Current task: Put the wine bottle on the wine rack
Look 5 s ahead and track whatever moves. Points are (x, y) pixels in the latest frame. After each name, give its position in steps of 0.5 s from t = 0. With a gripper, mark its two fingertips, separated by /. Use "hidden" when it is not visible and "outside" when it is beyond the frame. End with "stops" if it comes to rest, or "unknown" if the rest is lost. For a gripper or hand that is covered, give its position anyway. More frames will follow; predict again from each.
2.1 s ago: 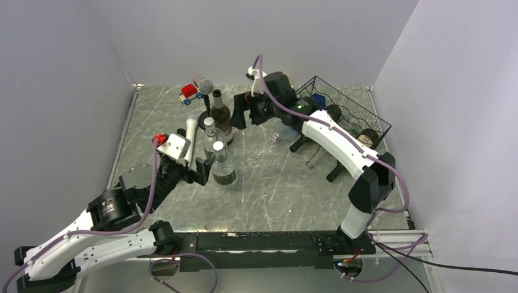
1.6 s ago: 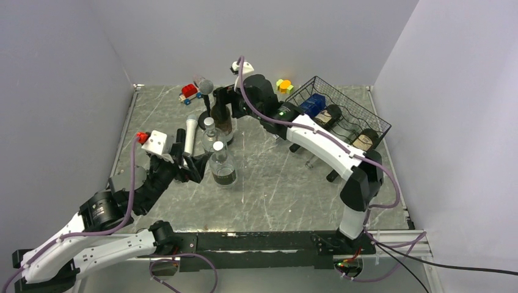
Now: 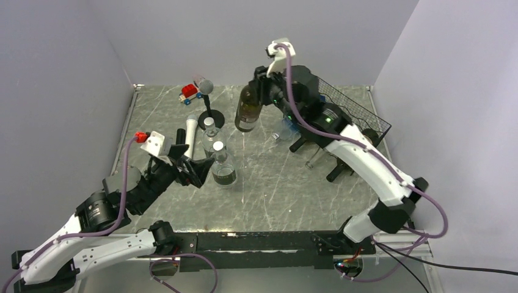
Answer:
dark wine bottle with tan label: (250, 104) (268, 160) (258, 179) (247, 173) (234, 168) (218, 166) (212, 172) (208, 169) (206, 169) (203, 170) (208, 152)
robot's left gripper: (189, 146)/(214, 158) (236, 159)/(253, 178) (252, 175)/(261, 198) (250, 183)/(257, 202) (227, 160)/(240, 181) (202, 143)/(217, 164) (200, 151)/(207, 172) (196, 149)/(201, 168) (194, 149)/(197, 168) (189, 149)/(193, 168) (182, 134)/(196, 158)
robot's right gripper: (251, 82)/(259, 80) (270, 135)/(277, 131) (262, 154)/(265, 148) (254, 152)/(257, 146) (252, 150)/(262, 131) (252, 139)/(266, 125) (241, 158)/(252, 143) (230, 180)/(238, 165) (230, 190)/(234, 180) (231, 187)/(234, 180) (236, 174)/(241, 167)

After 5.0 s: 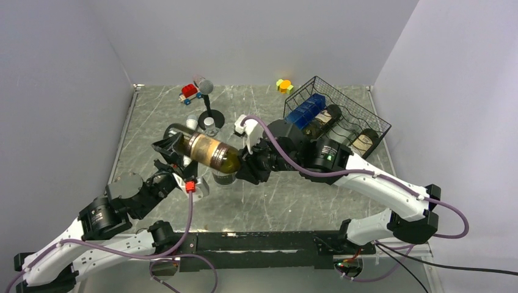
dark wine bottle with tan label: (209, 151) (246, 100) (282, 92) (300, 93) (303, 94) stops
robot's left gripper: (181, 134)/(197, 158) (172, 132)/(193, 155) (184, 131)/(211, 150) (195, 140)/(222, 152) (175, 131)/(204, 141) (175, 133)/(204, 143) (173, 135)/(201, 145) (168, 137)/(198, 144) (171, 142)/(200, 147) (161, 142)/(190, 145) (163, 143)/(191, 146)
robot's right gripper: (238, 172)/(242, 165) (258, 135)/(266, 131) (285, 122)/(293, 123) (290, 122)/(297, 125) (289, 116)/(295, 120) (289, 113)/(294, 117) (281, 106)/(298, 120) (274, 94)/(294, 106) (223, 119)/(243, 111) (212, 148)/(227, 134) (212, 159)/(222, 149)

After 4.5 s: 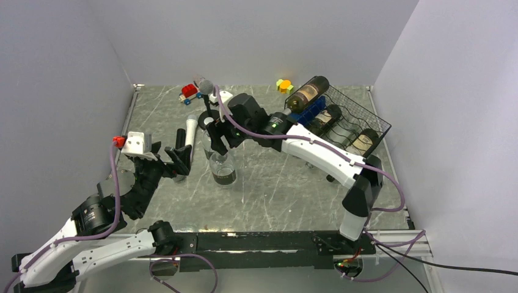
clear glass bottle: (223, 166) (223, 166) (224, 166) (234, 165) (231, 177) (229, 189) (226, 183) (225, 177) stops
robot's left gripper: (161, 142)/(190, 145) (163, 143)/(191, 146) (165, 145)/(193, 147) (195, 165)/(218, 166) (206, 183)/(228, 181) (210, 189)/(230, 186) (202, 186)/(222, 182) (195, 186)/(216, 179) (193, 184)/(213, 177) (191, 183)/(211, 176) (189, 183)/(209, 176)
robot's right gripper: (212, 148)/(227, 135) (212, 159)/(222, 149) (216, 154)/(223, 149) (241, 153)/(248, 150) (250, 174)/(255, 171) (254, 206)/(259, 202) (251, 209)/(257, 203) (247, 206)/(254, 200) (245, 205)/(255, 198) (239, 204)/(250, 195) (241, 202)/(249, 195)

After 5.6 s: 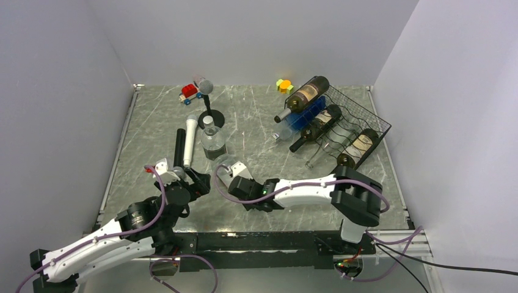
clear glass bottle: (229, 174) (237, 168) (274, 133) (320, 103) (328, 101) (327, 104) stops
robot's left gripper: (188, 182)/(208, 175) (187, 182)/(208, 175) (187, 182)/(208, 174) (187, 180)/(207, 173) (187, 179)/(207, 172) (185, 178)/(206, 171) (184, 178)/(205, 171) (182, 176)/(203, 170) (184, 171)/(206, 169) (180, 172)/(201, 171) (177, 174)/(197, 171)
robot's right gripper: (246, 199)/(252, 194) (255, 194)/(262, 189) (279, 165)/(287, 163) (308, 129)/(316, 131) (307, 120)/(313, 125) (307, 121)/(313, 126) (305, 110)/(322, 124) (298, 107)/(318, 119) (262, 105)/(285, 105) (231, 114)/(254, 106) (204, 120)/(225, 110)

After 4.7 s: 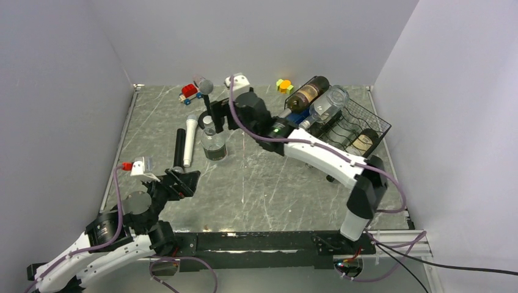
clear glass bottle: (213, 141) (213, 141) (213, 141) (222, 147) (231, 153) (235, 159) (229, 168) (226, 169) (225, 169) (225, 166) (249, 151)
robot's right gripper: (213, 117)/(236, 107) (202, 123)/(218, 115) (204, 128)/(211, 124) (216, 135)/(224, 131) (230, 146)/(238, 142) (236, 159)/(244, 156) (245, 196)/(253, 192) (243, 198)/(250, 194) (233, 195)/(246, 187) (236, 189)/(243, 186) (242, 189)/(249, 185)

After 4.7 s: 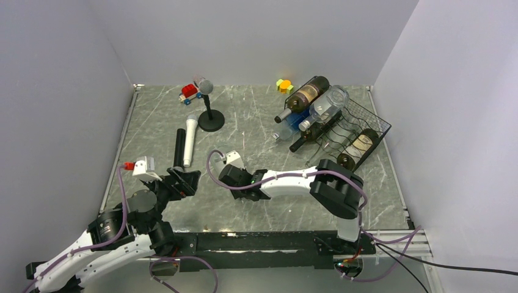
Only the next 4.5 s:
clear glass bottle: (225, 165) (266, 142) (308, 118) (338, 113) (344, 120) stops
robot's left gripper: (178, 174)/(198, 171) (178, 174)/(198, 171) (177, 174)/(197, 171) (177, 174)/(197, 171) (178, 174)/(198, 171) (178, 174)/(198, 171) (178, 174)/(198, 171) (177, 172)/(197, 169) (167, 161)/(188, 158) (155, 158)/(175, 156)
robot's right gripper: (236, 189)/(243, 185) (242, 184)/(249, 179) (275, 146)/(284, 145) (325, 140)/(333, 144) (326, 141)/(332, 146) (327, 135)/(334, 140) (321, 124)/(337, 137) (330, 112)/(351, 127) (330, 120)/(353, 129) (323, 137)/(347, 138)

